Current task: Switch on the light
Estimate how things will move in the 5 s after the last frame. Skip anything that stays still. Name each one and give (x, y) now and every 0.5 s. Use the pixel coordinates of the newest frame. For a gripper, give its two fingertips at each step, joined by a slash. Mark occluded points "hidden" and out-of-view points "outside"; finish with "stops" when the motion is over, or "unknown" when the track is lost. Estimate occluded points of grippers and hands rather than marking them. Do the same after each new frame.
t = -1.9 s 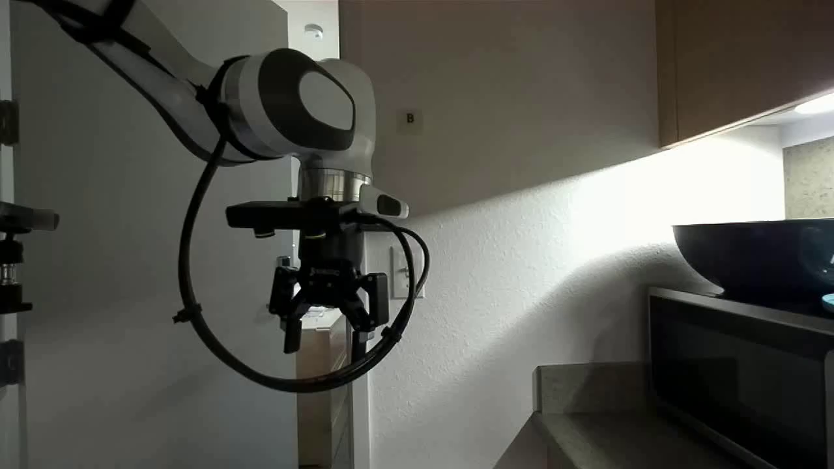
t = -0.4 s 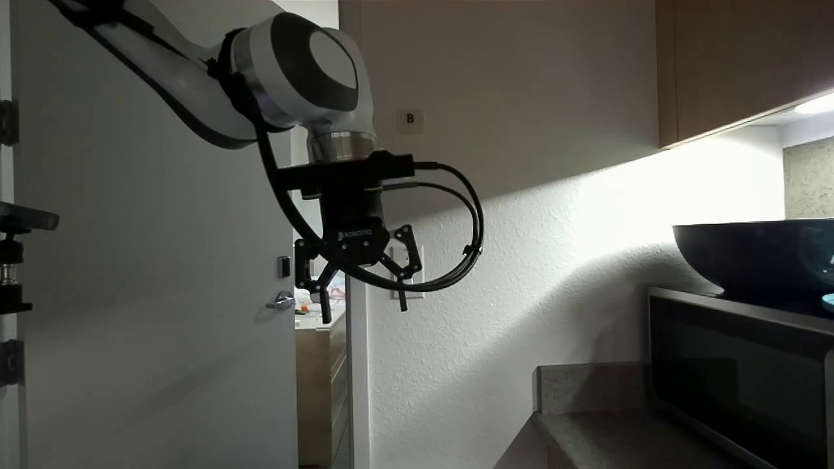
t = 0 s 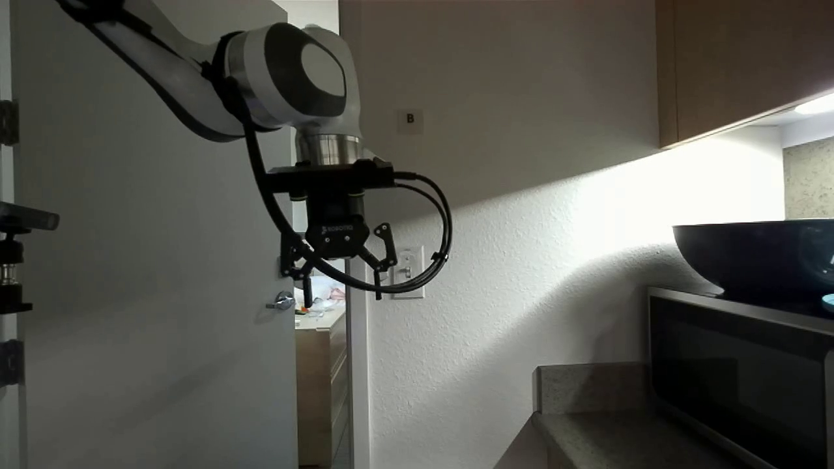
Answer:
gripper: (377, 300)/(313, 308) (362, 285)/(304, 293) (363, 277)/(309, 284) (378, 258)/(332, 264) (379, 258)/(333, 263) (393, 261)/(349, 267) (411, 258)/(368, 264) (411, 255)/(369, 260) (416, 252)/(376, 256) (421, 256)/(381, 260) (427, 253)/(387, 258)

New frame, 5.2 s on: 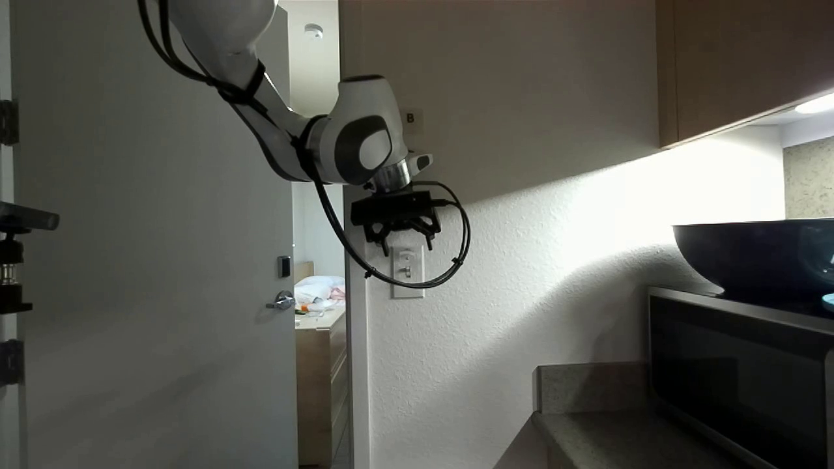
gripper: (429, 249)/(389, 255) (436, 252)/(397, 257) (443, 255)/(404, 259) (445, 257)/(406, 261) (444, 262)/(404, 265) (440, 263)/(401, 266) (446, 256)/(408, 261) (447, 257)/(408, 261) (447, 262)/(408, 266) (449, 285)/(409, 286) (448, 286)/(407, 286)

